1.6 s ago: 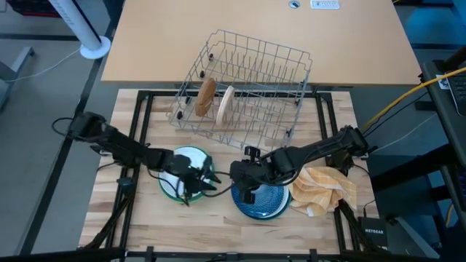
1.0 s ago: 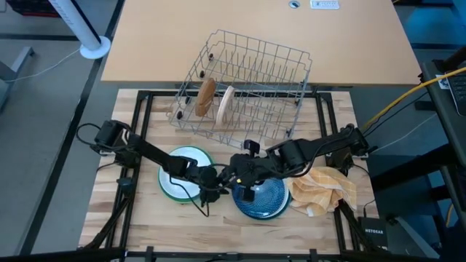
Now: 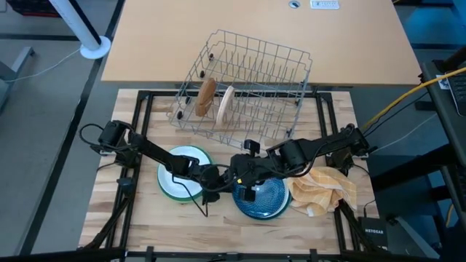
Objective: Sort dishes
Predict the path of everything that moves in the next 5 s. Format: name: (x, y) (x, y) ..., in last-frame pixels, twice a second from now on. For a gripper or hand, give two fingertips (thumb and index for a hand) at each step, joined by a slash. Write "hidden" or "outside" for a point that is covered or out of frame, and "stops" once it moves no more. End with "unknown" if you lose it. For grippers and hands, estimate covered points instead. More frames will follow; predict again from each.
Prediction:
blue patterned plate with white underside: (258, 193) (259, 192) (259, 191) (260, 190) (258, 187) (256, 180) (253, 165) (249, 145) (247, 135) (248, 131) (248, 131)
robot's left gripper: (236, 190)/(233, 192) (239, 187)/(236, 189) (237, 189)/(236, 189) (238, 193)/(238, 193) (238, 193)/(238, 193) (237, 189)/(237, 189) (233, 175)/(233, 175) (237, 151)/(237, 151) (239, 135)/(239, 135) stops
robot's right gripper: (231, 175)/(233, 168) (231, 175)/(233, 168) (231, 175)/(232, 168) (235, 174)/(236, 167) (237, 163)/(238, 155) (244, 151)/(245, 143) (260, 125)/(263, 118) (270, 112)/(273, 105) (263, 135)/(265, 128) (261, 133)/(263, 127) (258, 138)/(260, 131)

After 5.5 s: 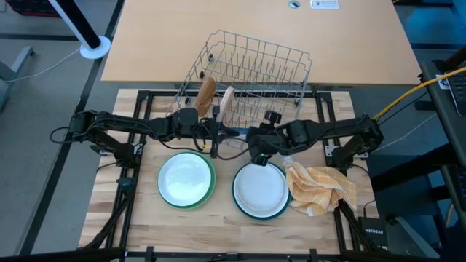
blue patterned plate with white underside: (248, 132) (248, 132) (247, 133) (245, 135) (245, 136) (246, 135) (245, 136) (244, 137) (241, 120) (232, 68) (227, 49)
robot's left gripper: (239, 135)/(239, 135) (239, 136)/(239, 136) (239, 137)/(239, 137) (238, 136)/(237, 141) (234, 133)/(233, 142) (233, 137)/(233, 141) (235, 139)/(234, 140) (235, 140)/(234, 141) (235, 126)/(235, 128) (219, 68)/(220, 70) (207, 32)/(208, 33)
robot's right gripper: (253, 137)/(255, 131) (247, 136)/(249, 130) (244, 142)/(245, 138) (245, 142)/(245, 141) (244, 144)/(244, 143) (242, 139)/(242, 137) (239, 139)/(239, 136) (237, 140)/(238, 133) (245, 98)/(248, 90) (272, 61)/(278, 53) (283, 39)/(290, 33)

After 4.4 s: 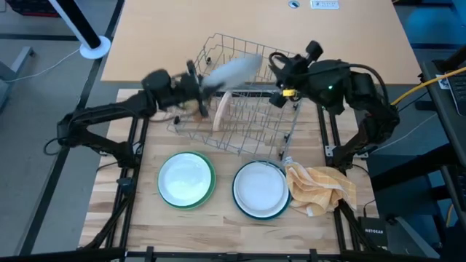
blue patterned plate with white underside: (233, 72) (228, 53) (224, 34) (221, 37) (219, 45) (216, 46) (217, 49) (216, 60) (222, 59) stops
human hand: outside outside (191, 231)/(183, 222) (194, 227)/(185, 219) (196, 222)/(186, 215) (194, 221)/(185, 214) (196, 221)/(186, 213) (199, 220)/(189, 213) (201, 218)/(189, 210) (182, 252)/(174, 245) outside
robot's left gripper: (224, 80)/(224, 82) (206, 37)/(207, 38) (218, 29)/(219, 29) (216, 38)/(217, 38) (217, 45)/(218, 45) (215, 46)/(216, 46) (215, 49)/(217, 50) (216, 48)/(217, 49) (215, 38)/(219, 39) (214, 28)/(217, 31) (221, 84)/(218, 88)
robot's right gripper: (270, 64)/(275, 57) (283, 41)/(289, 34) (272, 46)/(279, 41) (264, 60)/(270, 56) (259, 71)/(264, 67) (258, 71)/(264, 67) (257, 69)/(263, 65) (257, 68)/(263, 65) (257, 68)/(263, 65) (257, 68)/(263, 64) (255, 92)/(258, 87)

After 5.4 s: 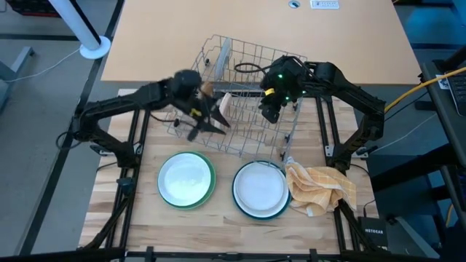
small white plate: (261, 188) (261, 188) (261, 188) (261, 188) (261, 188) (262, 188) (264, 187) (265, 186) (262, 169) (253, 133) (248, 123)
robot's left gripper: (229, 128)/(226, 134) (237, 153)/(233, 158) (242, 186)/(237, 191) (246, 202)/(242, 206) (247, 199)/(244, 204) (249, 197)/(246, 201) (249, 200)/(249, 200) (256, 208)/(256, 208) (255, 190)/(255, 190) (253, 133)/(253, 133) (247, 104)/(247, 104)
robot's right gripper: (259, 107)/(262, 102) (257, 111)/(261, 108) (255, 127)/(258, 123) (255, 146)/(257, 140) (255, 159)/(258, 153) (254, 162)/(256, 156) (251, 162)/(253, 155) (258, 147)/(258, 140) (283, 122)/(284, 114) (303, 94)/(306, 87) (297, 106)/(300, 98)

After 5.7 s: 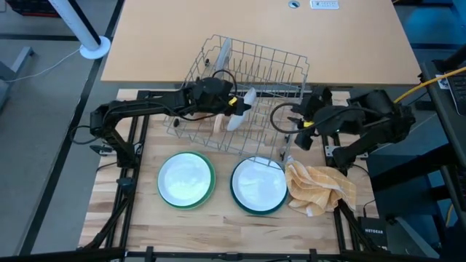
small white plate: (242, 109) (244, 110) (246, 110) (243, 111) (241, 111) (239, 112) (236, 114) stops
robot's left gripper: (250, 107)/(250, 107) (254, 106)/(254, 106) (254, 106)/(254, 106) (249, 109)/(249, 109) (249, 109)/(249, 109) (241, 115)/(243, 115) (233, 118)/(237, 120) (232, 114)/(237, 116) (230, 107)/(234, 109) (213, 106)/(216, 110) (179, 133)/(181, 137)
robot's right gripper: (288, 118)/(291, 110) (287, 119)/(290, 112) (287, 119)/(290, 112) (287, 121)/(290, 113) (287, 121)/(290, 113) (287, 121)/(290, 114) (287, 122)/(290, 115) (287, 123)/(290, 116) (286, 126)/(289, 119) (285, 129)/(288, 121) (252, 129)/(255, 122)

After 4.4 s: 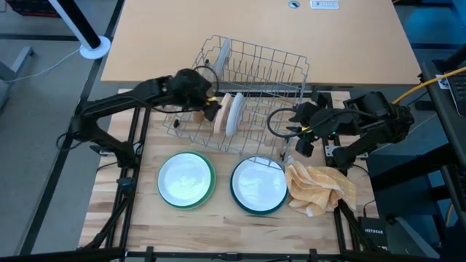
glossy white plate: (184, 179) (184, 179) (184, 179) (184, 179) (184, 179) (184, 179) (184, 179) (184, 179) (183, 178) (169, 175) (163, 173)
light green plate: (186, 180) (186, 180) (186, 180) (186, 180) (186, 180) (186, 180) (186, 180) (186, 180) (185, 180) (170, 177) (164, 175)
robot's left gripper: (218, 104)/(221, 107) (183, 128)/(186, 133) (177, 144)/(179, 149) (193, 169)/(196, 173) (205, 180)/(209, 183) (210, 184)/(212, 185) (209, 184)/(211, 185) (205, 183)/(211, 188) (200, 189)/(207, 192) (186, 186)/(193, 189) (183, 182)/(188, 184)
robot's right gripper: (286, 128)/(289, 120) (260, 130)/(263, 122) (229, 138)/(230, 131) (230, 129)/(229, 121) (255, 105)/(254, 98) (267, 109)/(267, 101) (267, 118)/(266, 110) stops

